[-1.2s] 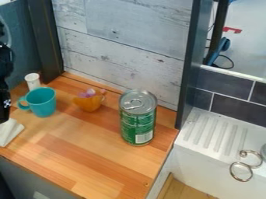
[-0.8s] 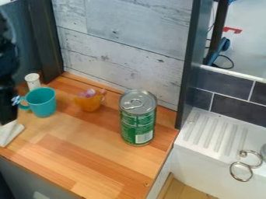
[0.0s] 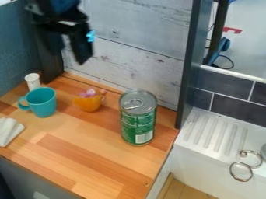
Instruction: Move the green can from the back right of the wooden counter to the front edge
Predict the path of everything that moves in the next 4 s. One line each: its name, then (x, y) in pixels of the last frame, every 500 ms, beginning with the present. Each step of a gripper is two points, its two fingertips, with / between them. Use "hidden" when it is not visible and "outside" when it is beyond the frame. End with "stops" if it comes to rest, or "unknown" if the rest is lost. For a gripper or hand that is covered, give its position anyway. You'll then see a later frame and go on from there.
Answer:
green can: (138, 118) (138, 118) (138, 118) (138, 118) (132, 125) (113, 144) (99, 155) (88, 161) (82, 165)
robot gripper: (55, 55)/(81, 65) (110, 70)/(137, 76) (120, 75)/(145, 80) (124, 83)/(149, 88) (121, 100)/(145, 105) (108, 121)/(133, 127) (86, 112)/(113, 117) (65, 94)/(93, 99) (52, 84)/(81, 88)

